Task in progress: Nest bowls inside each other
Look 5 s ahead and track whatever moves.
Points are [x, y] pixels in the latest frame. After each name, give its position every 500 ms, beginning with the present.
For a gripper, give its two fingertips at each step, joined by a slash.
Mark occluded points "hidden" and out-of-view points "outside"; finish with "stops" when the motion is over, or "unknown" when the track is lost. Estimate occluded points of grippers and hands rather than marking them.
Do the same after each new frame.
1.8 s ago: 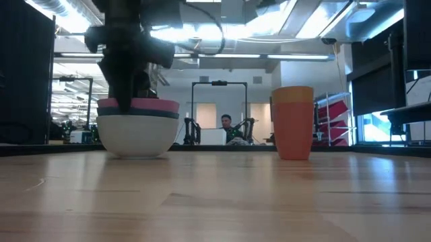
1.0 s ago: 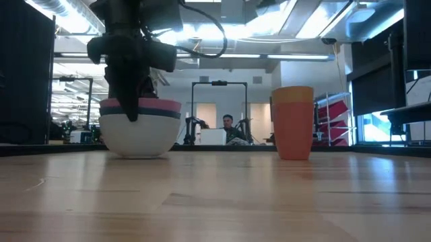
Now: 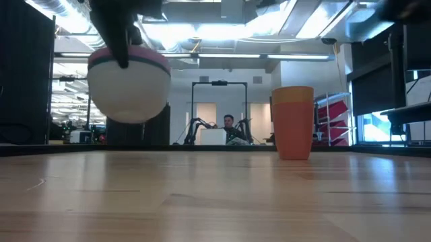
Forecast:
white bowl: [129, 91] [133, 81] [132, 79] [129, 79] [129, 79] [128, 74] [113, 71] [112, 71] [110, 71] [110, 71] [130, 63]
dark teal bowl: [129, 85] [133, 74] [131, 72] [129, 72] [128, 73] [127, 67] [112, 65] [111, 65] [109, 65] [110, 65] [128, 57]
bright pink bowl: [129, 77] [133, 66] [131, 64] [129, 64] [128, 65] [127, 59] [112, 58] [111, 58] [109, 58] [109, 58] [127, 51]
large pale pink bowl: hidden hidden hidden hidden [421, 34] [299, 35] [230, 96] [228, 115] [227, 134] [224, 138] [224, 138]
robot's left gripper: [127, 69]/[127, 69] [127, 57]/[126, 57] [126, 57]/[125, 56] [124, 58]/[123, 57] [123, 58]/[122, 57] [121, 53]/[120, 52] [111, 51]/[110, 50] [108, 52]/[107, 52] [108, 52]/[107, 52] [111, 51]/[111, 50] [130, 41]/[129, 40]
robot's right gripper: outside outside outside outside outside [264, 67]/[264, 67] [229, 100]/[229, 100] [229, 109]/[229, 109] [234, 125]/[234, 125] [226, 109]/[227, 110] [233, 26]/[233, 26]

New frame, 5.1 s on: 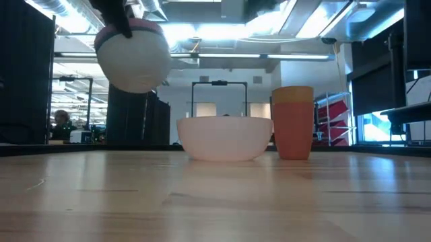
white bowl: [134, 62] [173, 77] [212, 91] [217, 106] [215, 122] [222, 134] stops
dark teal bowl: [132, 56] [171, 70] [210, 85] [216, 100] [213, 114] [222, 126] stops
bright pink bowl: [130, 49] [169, 64] [208, 78] [214, 92] [212, 106] [223, 116] stops
robot's left gripper: [132, 40]/[131, 39] [178, 50]/[178, 49] [222, 68]/[222, 67] [220, 90]/[220, 90] [217, 103]/[217, 102] [219, 67]/[219, 63] outside outside outside outside outside
robot's right gripper: [248, 9]/[248, 9] outside outside outside outside outside outside outside outside outside outside

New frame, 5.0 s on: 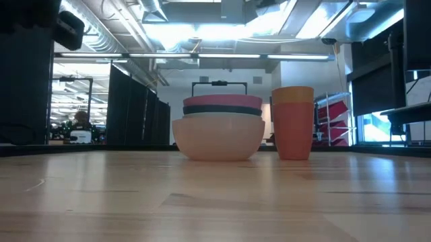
robot's left gripper: outside [80, 25]/[80, 25] [77, 45]/[77, 45] [104, 61]/[104, 61] [112, 69]/[112, 69] stops
robot's right gripper: outside outside outside outside outside outside outside outside outside outside [351, 14]/[351, 14]

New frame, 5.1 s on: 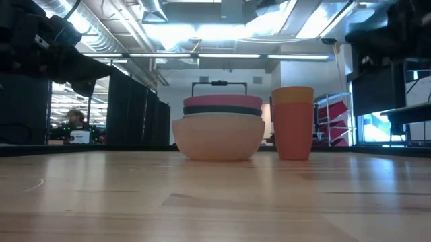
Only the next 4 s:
robot's right gripper: [349, 27]/[349, 27] [344, 50]/[344, 50] [336, 59]/[336, 59] stops

